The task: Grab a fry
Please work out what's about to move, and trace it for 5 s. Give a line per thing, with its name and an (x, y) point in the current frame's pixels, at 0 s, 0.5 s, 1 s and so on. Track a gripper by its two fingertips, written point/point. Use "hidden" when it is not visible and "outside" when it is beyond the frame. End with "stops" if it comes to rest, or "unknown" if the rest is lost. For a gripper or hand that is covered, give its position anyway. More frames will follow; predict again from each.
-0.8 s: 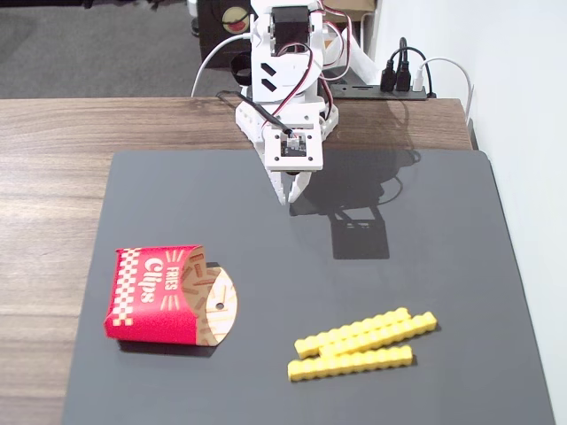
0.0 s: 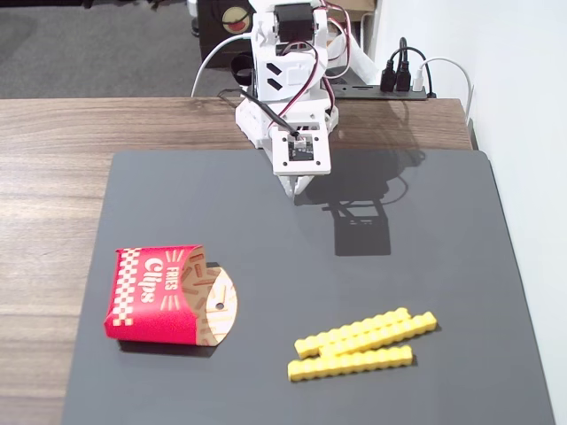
yellow crinkle fry: (350, 363) (350, 363) (350, 363) (350, 363) (350, 363) (350, 363) (350, 363) (350, 363) (350, 363) (350, 360) (349, 346)
yellow crinkle fry: (352, 332) (352, 332) (352, 332) (352, 332) (352, 332) (352, 332) (352, 332) (351, 330) (350, 327) (347, 324) (337, 311)
yellow crinkle fry: (378, 336) (378, 336) (378, 336) (378, 336) (378, 336) (378, 336) (378, 336) (377, 334) (375, 331) (373, 328) (361, 317)
gripper: (291, 192)/(291, 192) (300, 190)/(300, 190) (325, 209)/(325, 209) (360, 239)/(360, 239) (383, 278)/(383, 279) (386, 315)/(409, 335) (378, 338)/(401, 366) (383, 351)/(406, 378) (382, 355)/(405, 382) (382, 353)/(386, 358) (371, 332)/(376, 337)

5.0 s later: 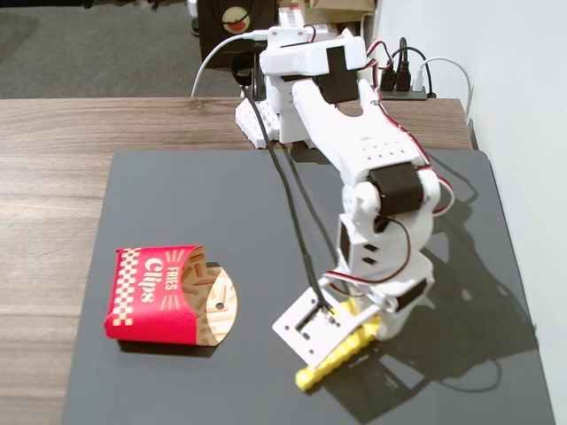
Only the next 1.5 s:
yellow crinkle fry: (349, 346) (330, 319) (334, 264) (308, 218)
gripper: (371, 332)/(376, 337) (343, 300)/(350, 303) (331, 244)/(338, 246) (302, 201)/(309, 202)

